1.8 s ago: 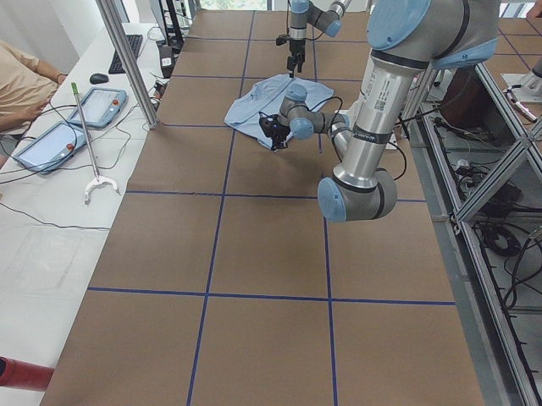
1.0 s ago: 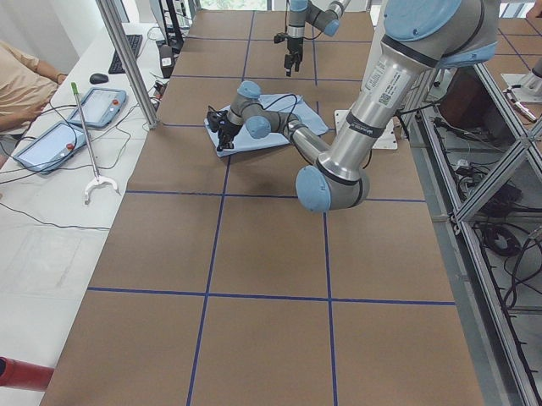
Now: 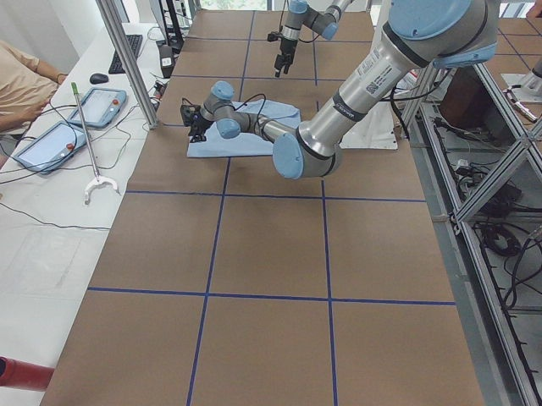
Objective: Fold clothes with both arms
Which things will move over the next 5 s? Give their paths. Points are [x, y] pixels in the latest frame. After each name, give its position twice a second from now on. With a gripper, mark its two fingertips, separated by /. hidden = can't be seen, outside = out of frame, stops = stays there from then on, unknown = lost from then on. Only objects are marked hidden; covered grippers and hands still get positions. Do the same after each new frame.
light blue shirt: [246, 130] [246, 130] [246, 130] [246, 130] [246, 130] [246, 130] [246, 130] [250, 128] [255, 124] stops
robot's left gripper: [191, 143]/[189, 138] [210, 144]/[208, 132] [223, 148]/[220, 136] [223, 152]/[220, 140] [223, 153]/[221, 141] [224, 155]/[221, 144] [224, 155]/[221, 144] [224, 153]/[221, 141] [224, 150]/[221, 139] stops
robot's right gripper: [278, 79]/[285, 76] [274, 94]/[281, 90] [288, 107]/[290, 102] [295, 112]/[292, 107] [297, 113]/[293, 109] [298, 114]/[297, 112] [296, 111]/[295, 111] [297, 102]/[297, 102] [301, 100]/[300, 99] [302, 100]/[299, 96] [291, 104]/[288, 98]

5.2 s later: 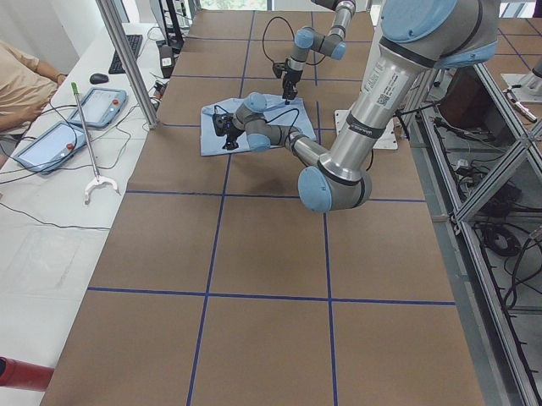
robot's left gripper: [224, 148]/[221, 137] [224, 148]/[221, 137] [224, 148]/[221, 136] [224, 148]/[221, 136] [224, 147]/[221, 135] [224, 144]/[221, 132] [226, 128]/[224, 116] [227, 118]/[225, 105] stops
robot's right gripper: [287, 106]/[284, 100] [283, 104]/[282, 103] [281, 102]/[281, 102] [281, 99]/[281, 99] [282, 97]/[282, 96] [283, 98]/[281, 93] [284, 98]/[284, 89] [287, 100]/[291, 92] [288, 99]/[293, 93] stops

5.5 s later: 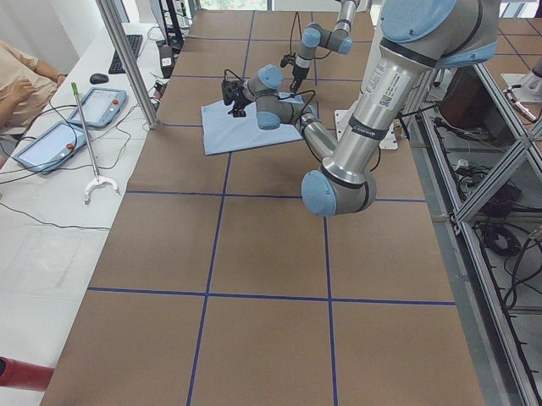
robot's left gripper: [229, 114]/[227, 101] [234, 116]/[231, 103] [252, 120]/[248, 106] [289, 127]/[282, 113] [317, 144]/[308, 132] [328, 148]/[319, 137] [323, 148]/[316, 138] [321, 148]/[314, 138] [321, 149]/[315, 140] [321, 150]/[316, 143] [320, 146]/[318, 145]
robot's right gripper: [292, 99]/[292, 98] [297, 99]/[297, 98] [309, 102]/[309, 102] stops

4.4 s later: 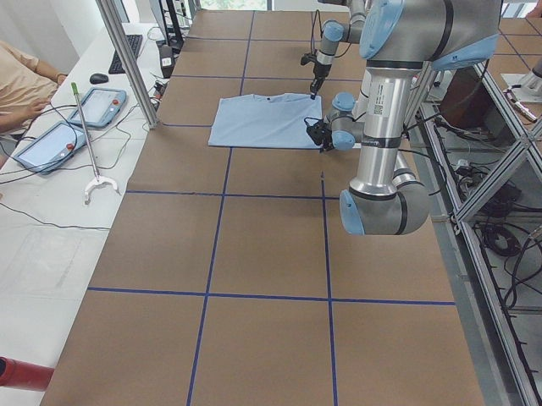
light blue shirt: [267, 122] [267, 122] [267, 121] [269, 119] [271, 117] [266, 117] [259, 118] [253, 119] stops
robot's left gripper: [321, 150]/[315, 143] [320, 148]/[318, 145] [319, 141]/[319, 140] [322, 129]/[321, 129] [323, 112]/[323, 112] [299, 108]/[298, 108] [268, 115]/[268, 115] [251, 121]/[251, 120] [242, 122]/[242, 122] [235, 126]/[234, 125] [211, 145]/[210, 131]
robot's right gripper: [312, 100]/[312, 100] [312, 100]/[312, 100] [312, 100]/[312, 100] [314, 93]/[315, 93] [311, 82]/[312, 82] [290, 79]/[290, 79] [258, 83]/[259, 83] [245, 88]/[245, 88] [242, 90]/[242, 90] [239, 91]/[240, 91] [214, 91]/[221, 86]

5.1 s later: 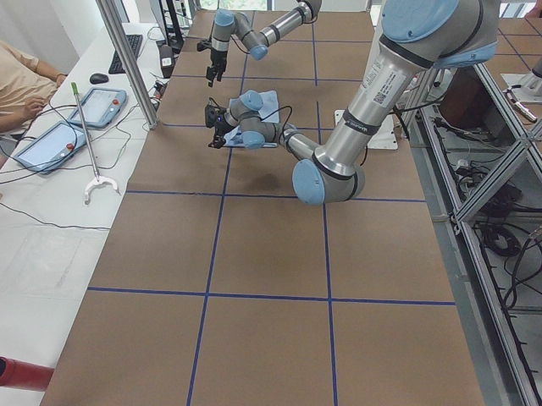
robot's left gripper: [209, 146]/[208, 129] [211, 131]/[211, 112] [208, 122]/[208, 102] [209, 122]/[208, 102] [210, 122]/[209, 101] [210, 122]/[209, 101] [212, 123]/[211, 102] [228, 118]/[226, 104] [240, 115]/[240, 115] [242, 119]/[242, 119] [240, 126]/[240, 125]
robot's right gripper: [211, 88]/[219, 84] [224, 95]/[231, 91] [247, 111]/[247, 111] [252, 115]/[252, 115] [248, 118]/[248, 118] [237, 114]/[237, 114] [211, 102]/[211, 102] [208, 89]/[208, 89] [216, 86]/[216, 86] [238, 98]/[238, 98] [241, 105]/[241, 105]

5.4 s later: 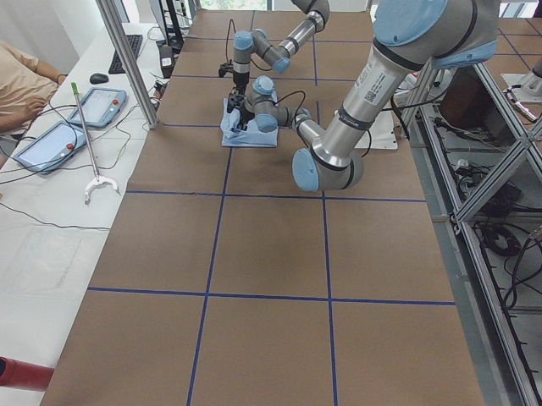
robot's left gripper: [236, 129]/[236, 129] [213, 134]/[213, 134] [193, 137]/[193, 137] [198, 128]/[198, 128] [227, 125]/[227, 125] [246, 130]/[246, 130] [244, 130]/[244, 130] [232, 133]/[232, 133] [201, 144]/[201, 144] [179, 161]/[179, 161] [177, 189]/[177, 189]
robot's right gripper: [240, 108]/[240, 108] [233, 107]/[233, 107] [220, 95]/[220, 95] [218, 82]/[218, 82] [220, 71]/[220, 71] [221, 63]/[221, 63] [234, 55]/[234, 55] [239, 53]/[239, 53] [240, 54]/[240, 54] [241, 50]/[241, 50] [243, 33]/[243, 33]

